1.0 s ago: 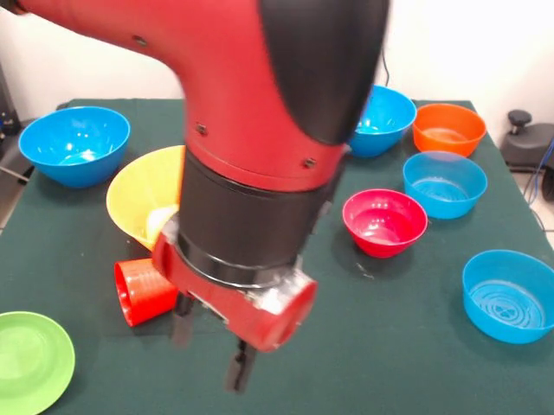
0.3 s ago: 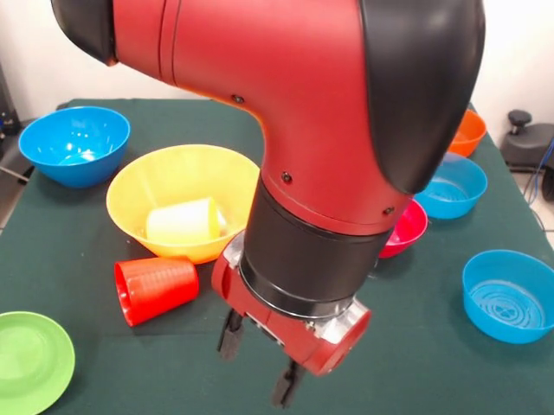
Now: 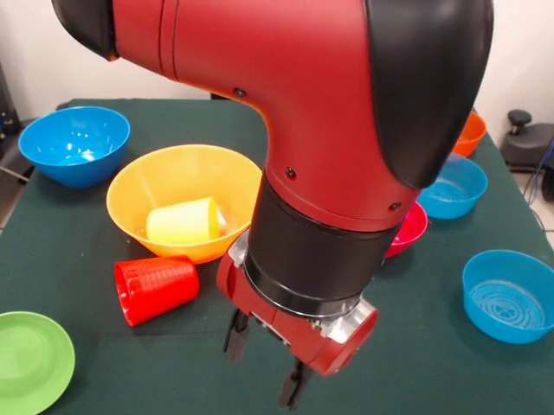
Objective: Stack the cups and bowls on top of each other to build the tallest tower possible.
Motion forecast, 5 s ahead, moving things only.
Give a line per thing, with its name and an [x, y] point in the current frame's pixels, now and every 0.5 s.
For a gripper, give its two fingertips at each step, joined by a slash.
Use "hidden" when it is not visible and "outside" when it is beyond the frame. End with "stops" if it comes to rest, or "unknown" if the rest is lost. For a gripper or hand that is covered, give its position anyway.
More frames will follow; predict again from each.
red robot gripper: [232, 358]/[287, 405] [251, 360]/[307, 411] [241, 324]/[295, 375] [263, 320]/[318, 372] [288, 335]/[343, 388] [305, 343]/[361, 396] [327, 343]/[384, 395] [343, 337]/[401, 388] [346, 327]/[401, 380] [371, 304]/[424, 358] [396, 278]/[447, 333]

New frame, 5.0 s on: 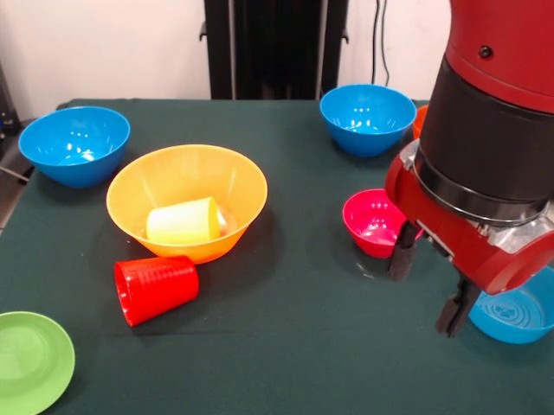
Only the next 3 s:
red robot gripper: [396, 278]/[447, 333] [402, 277]/[451, 333] [420, 284]/[473, 340] [408, 280]/[457, 336] [313, 292]/[354, 349] [90, 317]/[118, 371] [7, 298]/[26, 356]

